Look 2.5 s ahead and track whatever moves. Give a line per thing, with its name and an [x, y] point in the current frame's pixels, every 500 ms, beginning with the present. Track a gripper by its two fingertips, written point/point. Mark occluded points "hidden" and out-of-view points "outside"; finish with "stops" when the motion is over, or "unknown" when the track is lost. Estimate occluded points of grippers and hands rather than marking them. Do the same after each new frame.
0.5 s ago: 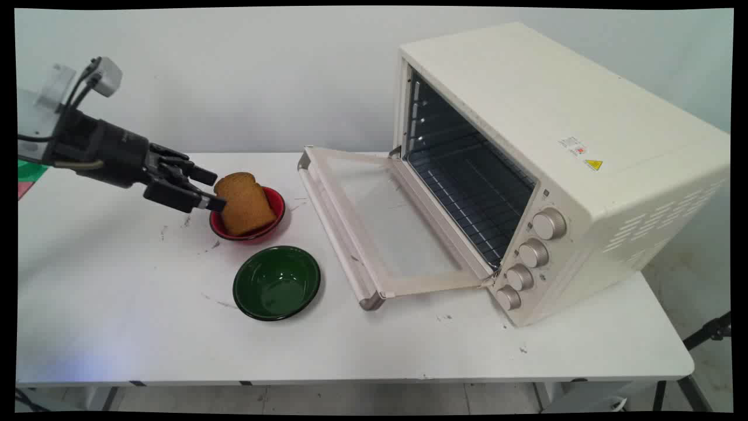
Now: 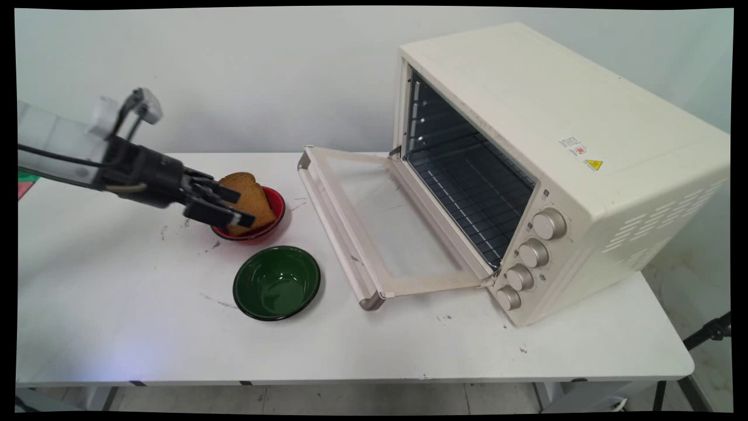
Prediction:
glass toaster oven door: [389, 225] [389, 225] [390, 222] [392, 219] [398, 210] [419, 182]
black robot gripper: [238, 196]/[254, 221] [271, 206]/[288, 233] [298, 210]/[308, 229] [323, 213]/[327, 225] [346, 201]/[345, 207] [361, 146]/[359, 152]

